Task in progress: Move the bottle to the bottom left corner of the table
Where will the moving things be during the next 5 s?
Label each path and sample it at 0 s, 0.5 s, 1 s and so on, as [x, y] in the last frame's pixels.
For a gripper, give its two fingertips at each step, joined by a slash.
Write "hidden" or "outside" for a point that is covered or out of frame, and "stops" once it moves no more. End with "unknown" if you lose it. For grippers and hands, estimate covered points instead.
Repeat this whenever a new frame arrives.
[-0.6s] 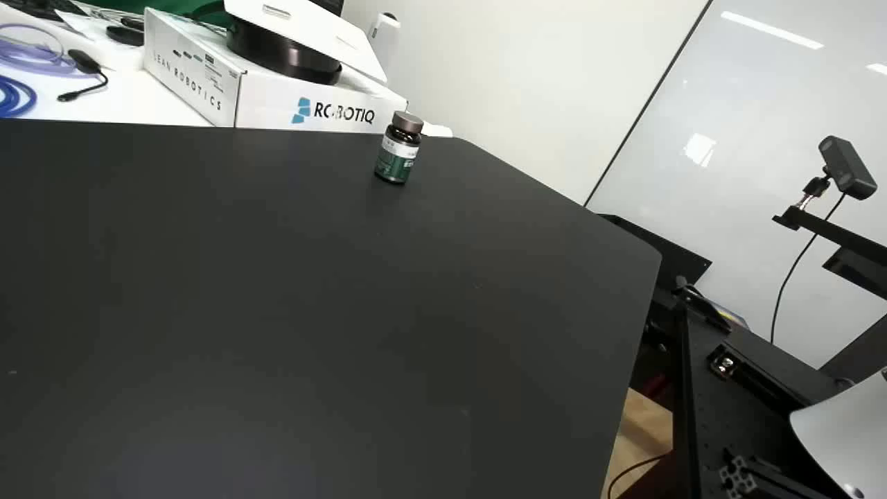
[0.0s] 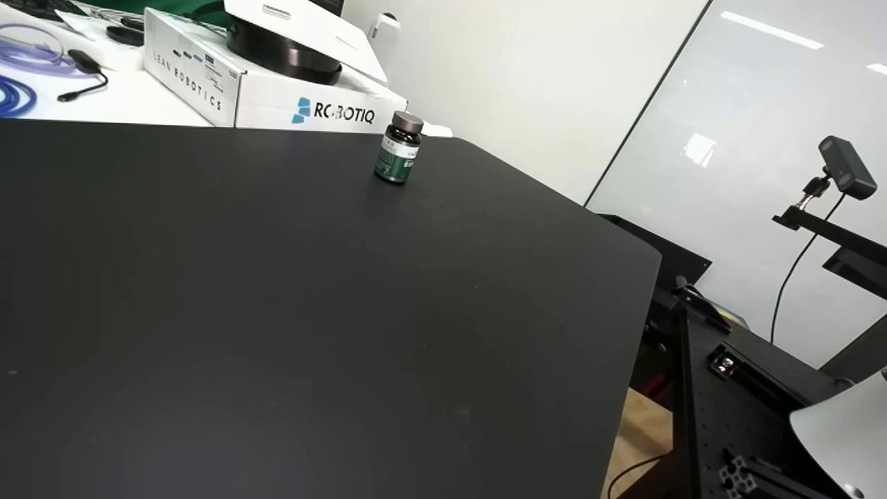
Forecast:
gripper: outside outside outside outside outside outside [439, 56]/[407, 55] [428, 90]/[397, 93] [427, 106]/[396, 110] [429, 114]/[398, 118] [426, 120]/[393, 120]

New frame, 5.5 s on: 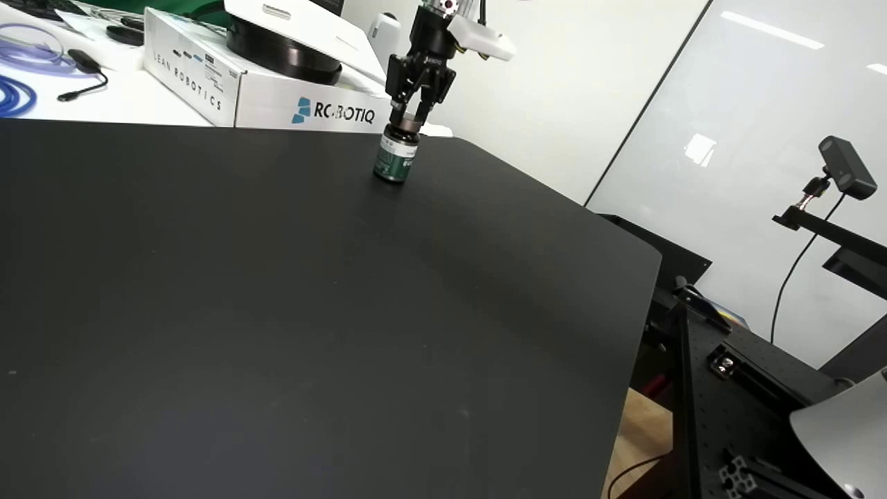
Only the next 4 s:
dark bottle with green label: [396, 148] [395, 115] [357, 82] [321, 71] [331, 150] [342, 230] [373, 287] [409, 339] [423, 353]
gripper: [417, 123]/[396, 123] [416, 97]/[394, 96] [402, 28]/[378, 20] [333, 18]/[304, 8] [316, 63]/[295, 67] [359, 144]/[354, 165] [405, 227]/[413, 269] [432, 262]/[446, 310] [447, 283]/[464, 333]

